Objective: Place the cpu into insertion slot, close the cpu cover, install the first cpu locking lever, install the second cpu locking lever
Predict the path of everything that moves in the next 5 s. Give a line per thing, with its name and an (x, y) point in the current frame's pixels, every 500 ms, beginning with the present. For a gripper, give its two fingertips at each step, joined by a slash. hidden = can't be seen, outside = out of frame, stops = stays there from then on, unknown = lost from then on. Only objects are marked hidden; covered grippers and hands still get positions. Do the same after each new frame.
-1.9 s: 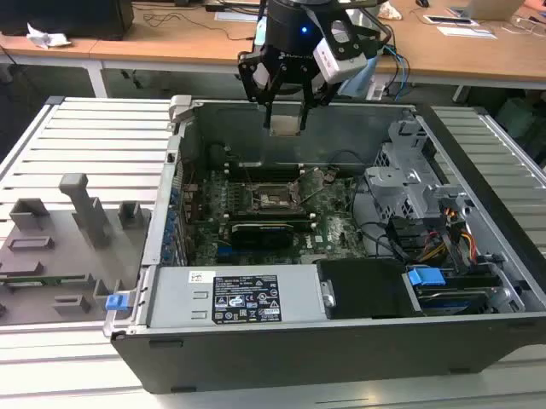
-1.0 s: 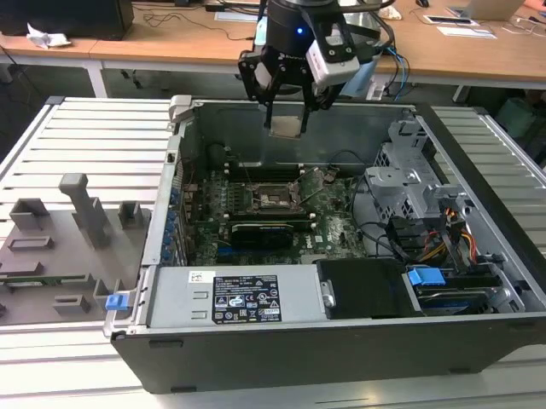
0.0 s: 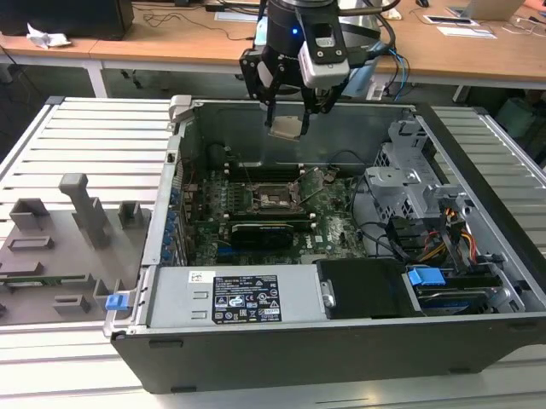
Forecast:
gripper: (301, 133)/(272, 127) (301, 134)/(273, 127) (301, 135)/(273, 127) (301, 135)/(274, 127) (301, 136)/(274, 128) (301, 137)/(275, 128) (301, 138)/(275, 129) (301, 139)/(275, 129) (301, 140)/(276, 130) (301, 141)/(276, 130) (301, 144)/(276, 133)

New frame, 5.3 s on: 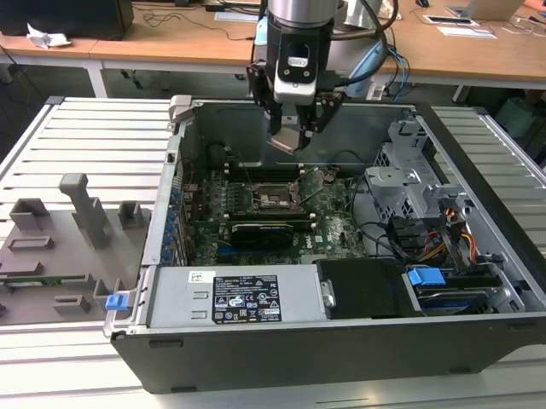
silver CPU chip: (287, 140) (287, 145) (287, 149) (287, 152) (287, 154) (287, 156) (287, 158) (286, 161) (286, 166) (286, 170) (285, 173)
gripper: (300, 148)/(276, 137) (299, 154)/(276, 142) (299, 158)/(278, 145) (299, 161)/(279, 147) (298, 164)/(281, 149) (298, 166)/(282, 150) (297, 169)/(284, 152) (296, 172)/(285, 155) (294, 178)/(286, 160) (293, 182)/(287, 164) (291, 185)/(287, 167)

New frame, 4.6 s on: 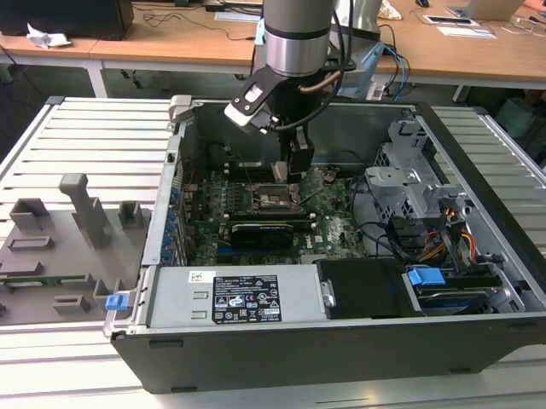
silver CPU chip: (286, 171) (285, 173) (284, 175) (283, 177) (282, 179) (280, 181) (280, 183) (280, 184) (279, 185) stops
gripper: (292, 183)/(287, 164) (291, 185)/(287, 167) (290, 186)/(286, 168) (289, 187)/(287, 169) (286, 190)/(284, 171) (284, 194)/(281, 176) (284, 196)/(281, 177) (283, 196)/(280, 178) (282, 197)/(280, 179) stops

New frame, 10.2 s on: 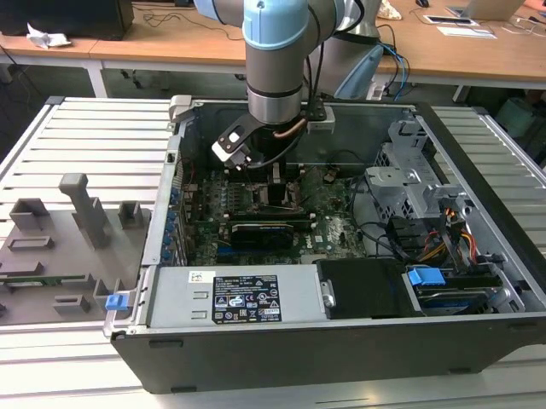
gripper: (275, 207)/(274, 190) (275, 207)/(274, 190) (275, 207)/(274, 190) (275, 208)/(274, 191) (275, 208)/(274, 191) (275, 210)/(274, 189) (275, 207)/(274, 187) (275, 204)/(274, 185) (274, 198)/(274, 189) (274, 194)/(274, 191) (274, 192)/(274, 190)

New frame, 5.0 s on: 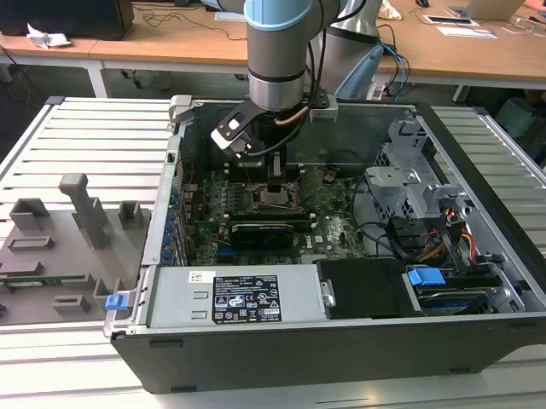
gripper: (274, 192)/(274, 190) (274, 191)/(274, 189) (274, 190)/(274, 188) (274, 188)/(274, 188) (275, 186)/(275, 186) (275, 183)/(275, 183) (276, 185)/(276, 185) (277, 175)/(277, 175) (279, 173)/(279, 173) (284, 170)/(284, 170) (298, 170)/(298, 170)

